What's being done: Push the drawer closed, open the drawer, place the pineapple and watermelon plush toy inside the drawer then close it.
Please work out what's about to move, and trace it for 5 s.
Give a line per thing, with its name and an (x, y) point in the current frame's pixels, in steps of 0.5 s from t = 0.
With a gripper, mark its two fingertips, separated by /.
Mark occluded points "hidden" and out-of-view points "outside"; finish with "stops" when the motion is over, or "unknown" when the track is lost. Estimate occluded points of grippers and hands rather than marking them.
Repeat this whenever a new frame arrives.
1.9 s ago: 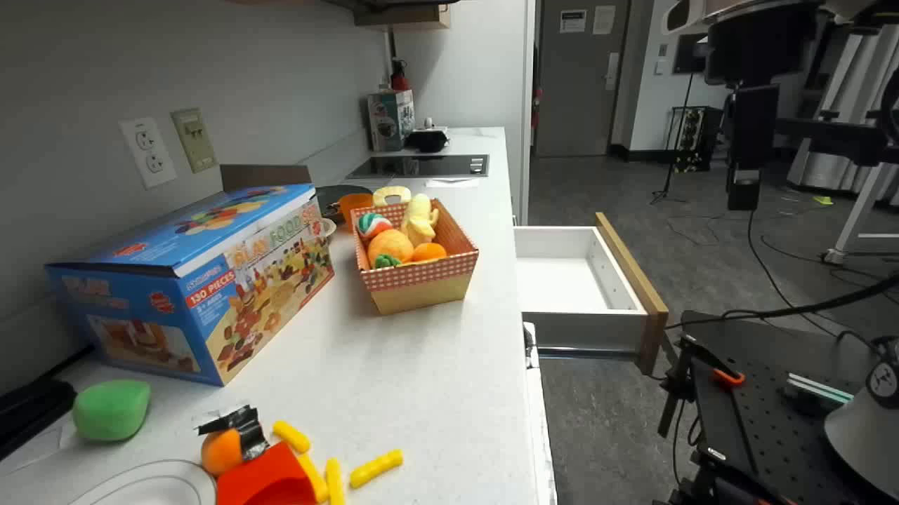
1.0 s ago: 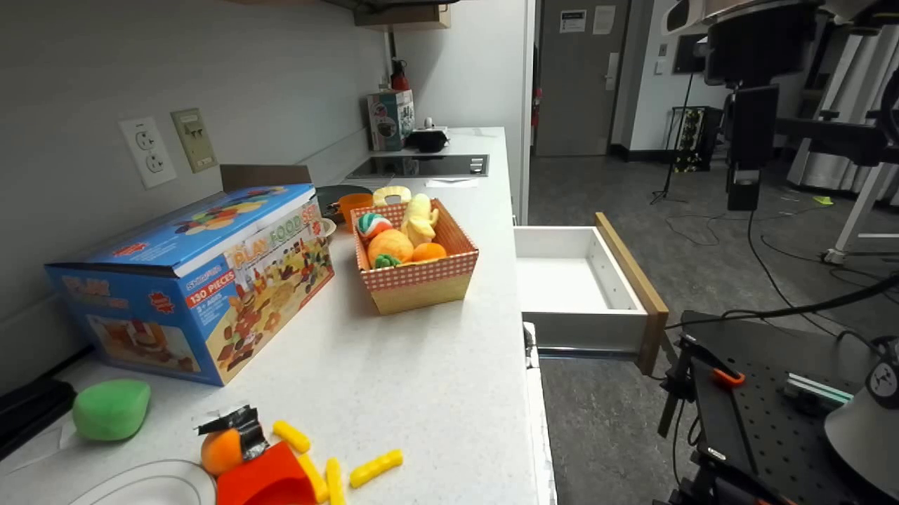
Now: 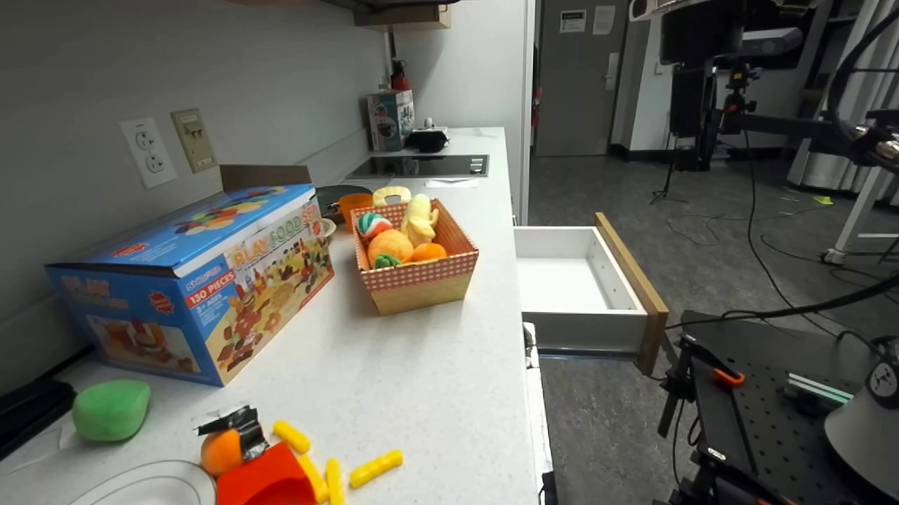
gripper: (696, 155)/(685, 169) (691, 156)/(678, 171) (649, 181)/(630, 199) (638, 193)/(619, 211) (636, 192)/(617, 211) (645, 210)/(633, 234) (664, 233)/(663, 255) (662, 244)/(664, 265) (642, 242)/(645, 258) (631, 245)/(635, 261) (631, 243)/(634, 260)

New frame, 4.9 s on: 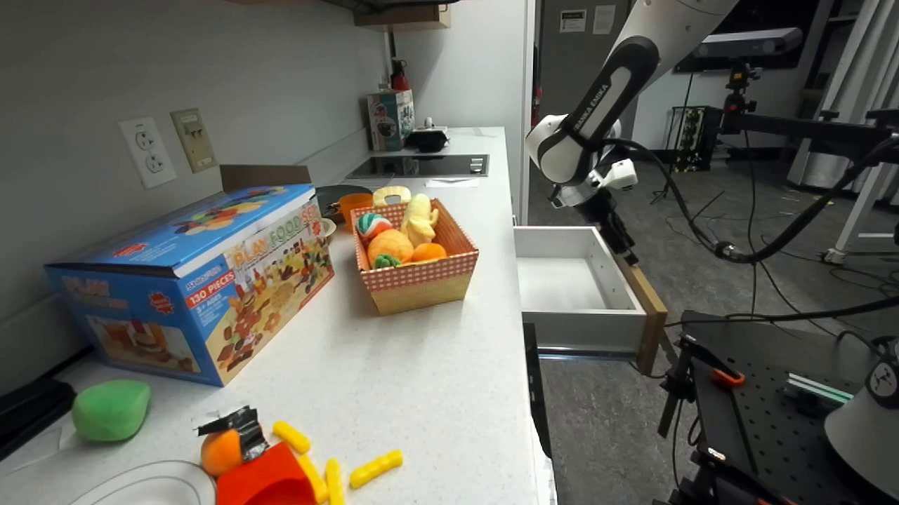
white drawer with wooden front: (580, 286) (578, 286) (566, 286) (534, 286) (506, 286) (493, 286) (480, 286) stops
gripper: (631, 244)/(634, 261) (640, 241)/(645, 259) (628, 246)/(633, 265) (585, 247)/(589, 267) (541, 249)/(544, 268) (524, 252)/(525, 270) (522, 249)/(525, 267) (538, 252)/(544, 272) (550, 253)/(567, 276) (554, 228)/(576, 253) (557, 229)/(579, 254)

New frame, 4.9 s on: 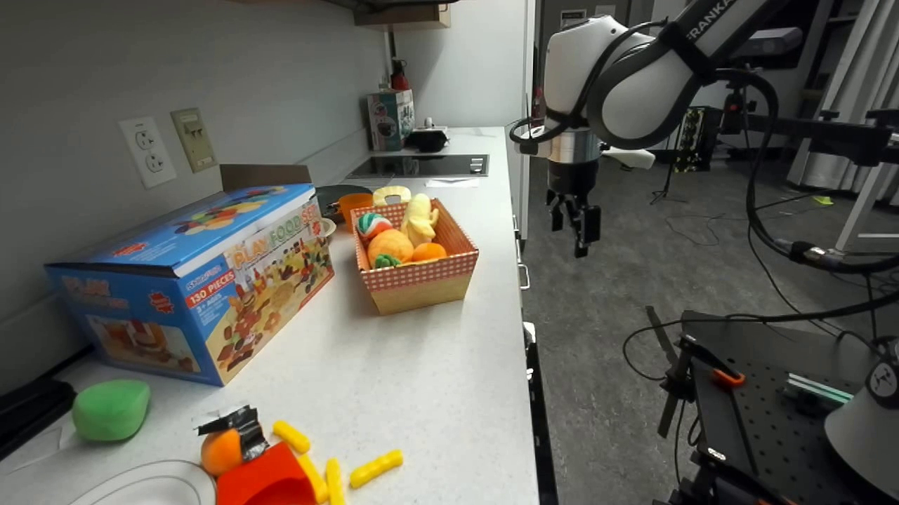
gripper: (557, 229)/(579, 254) (557, 229)/(579, 254) (549, 233)/(562, 256) (536, 247)/(541, 268) (553, 252)/(555, 271) (552, 251)/(552, 269) (555, 255)/(542, 270) (552, 270)/(530, 279) (553, 270)/(528, 274) (558, 276)/(528, 275) (559, 280)/(527, 275)

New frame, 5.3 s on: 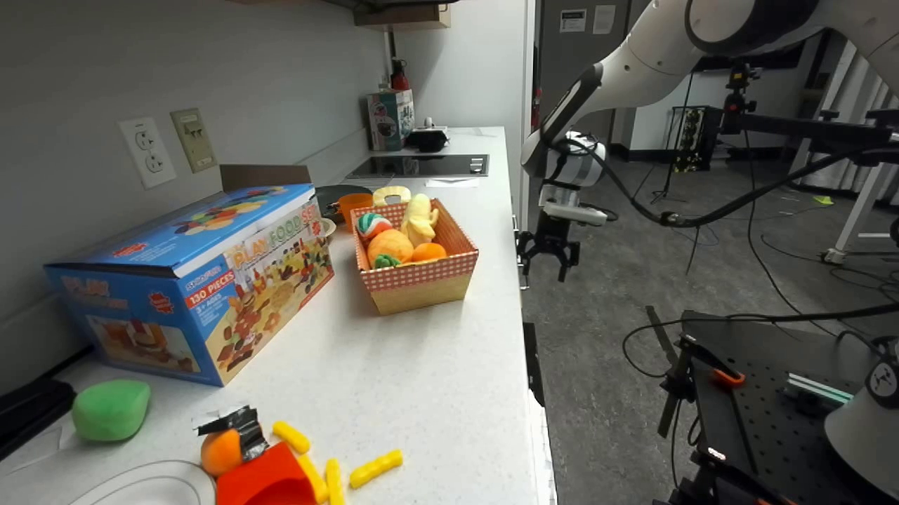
white drawer with wooden front: (475, 286) (488, 286) (495, 286) (504, 286) (511, 286) (501, 286) (501, 286) (503, 286) stops
gripper: (561, 280)/(529, 275) (576, 280)/(542, 275) (583, 280)/(549, 275) (594, 279)/(559, 275) (603, 276)/(567, 274) (584, 284)/(553, 277) (579, 288)/(549, 279) (588, 288)/(556, 280) (588, 288)/(556, 280) (587, 289)/(556, 280) (592, 279)/(561, 268)

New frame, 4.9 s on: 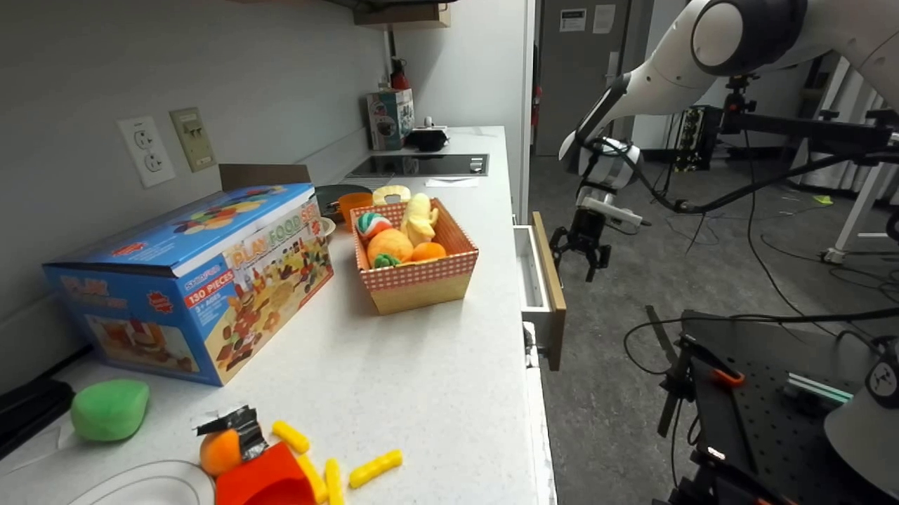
gripper: (590, 281)/(559, 270) (612, 268)/(582, 257) (623, 275)/(598, 270) (635, 280)/(617, 285) (637, 280)/(620, 285) (623, 260)/(614, 268) (619, 251)/(623, 265) (614, 248)/(618, 263) (567, 225)/(569, 244) (542, 226)/(542, 247) (537, 241)/(538, 261)

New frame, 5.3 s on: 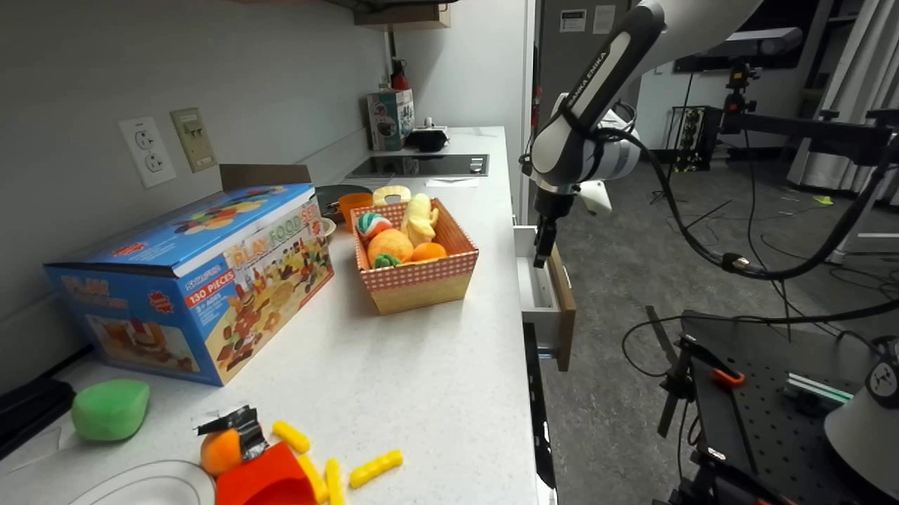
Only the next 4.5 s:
white drawer with wooden front: (515, 286) (523, 286) (556, 286) (563, 286) (569, 286) stops
gripper: (538, 245)/(538, 265) (546, 249)/(546, 268) (579, 245)/(577, 266) (583, 235)/(583, 256) (558, 210)/(568, 235) (553, 201)/(567, 227) (529, 185)/(543, 213) (449, 164)/(463, 195) (390, 183)/(406, 215) (380, 214)/(397, 244)

